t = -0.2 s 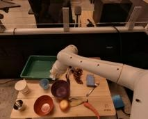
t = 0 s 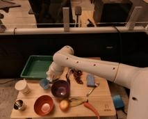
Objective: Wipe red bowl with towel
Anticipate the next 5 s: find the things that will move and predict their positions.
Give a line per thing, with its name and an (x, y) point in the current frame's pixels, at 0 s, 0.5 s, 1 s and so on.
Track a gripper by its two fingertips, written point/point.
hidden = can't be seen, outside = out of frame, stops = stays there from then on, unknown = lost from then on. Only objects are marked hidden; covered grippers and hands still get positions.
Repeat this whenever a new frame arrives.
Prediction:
white towel: (50, 76) (50, 79) (49, 82) (48, 85) (48, 88) (47, 91) (47, 94) (46, 97) (46, 100) (45, 102) (45, 104)
robot's right gripper: (51, 78)/(50, 78) (49, 83)/(48, 83) (48, 87)/(47, 87) (47, 89)/(46, 89) (46, 93)/(45, 92) (45, 95)/(44, 95) (44, 99)/(43, 98) (44, 100)/(43, 100) (44, 102)/(43, 102) stops

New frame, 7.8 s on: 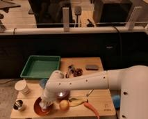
white towel: (44, 105) (44, 105) (41, 103) (39, 107) (40, 108) (43, 105) (43, 103) (40, 104) (35, 105) (36, 108) (43, 108)
robot's right gripper: (45, 105)/(44, 105) (44, 104)/(43, 104) (41, 104)/(40, 104) (37, 111)/(36, 111) (40, 114)/(38, 114) (45, 110)/(44, 110) (45, 105)/(44, 105) (37, 104)/(36, 105) (33, 108)/(32, 109) (37, 115)/(35, 115) (47, 113)/(46, 113)

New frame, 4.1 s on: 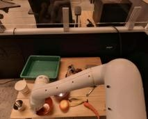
white towel: (34, 105) (37, 109) (44, 107) (43, 104) (42, 101) (38, 103) (38, 106) (39, 106) (40, 105) stops
robot's right gripper: (34, 110)/(32, 111) (38, 115)/(37, 115) (49, 111)/(48, 111) (49, 103)/(48, 103) (44, 102)/(42, 102) (39, 105)/(37, 105) (38, 110)/(37, 110) (41, 110)/(40, 110) (42, 108)/(41, 108) stops

